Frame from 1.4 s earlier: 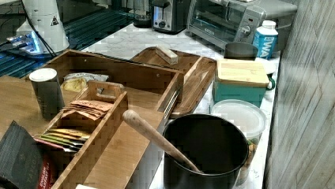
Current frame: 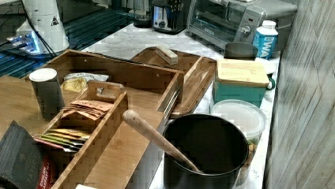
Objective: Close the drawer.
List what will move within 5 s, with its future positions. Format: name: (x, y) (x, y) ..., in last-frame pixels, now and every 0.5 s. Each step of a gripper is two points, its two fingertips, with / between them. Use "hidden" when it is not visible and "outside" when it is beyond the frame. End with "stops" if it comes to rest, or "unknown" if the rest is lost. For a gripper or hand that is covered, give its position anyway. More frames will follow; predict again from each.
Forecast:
wooden drawer: (111, 85) (111, 85) (111, 85) (110, 86) (103, 92) (97, 99) hidden hidden hidden hidden hidden
black robot gripper: (173, 30)/(175, 29) (164, 45)/(167, 45) (158, 56)/(160, 56) (150, 66)/(153, 65) (138, 72)/(141, 71) (126, 79)/(129, 78) (118, 86)/(120, 85) (110, 93)/(113, 92) (105, 98)/(108, 97) stops

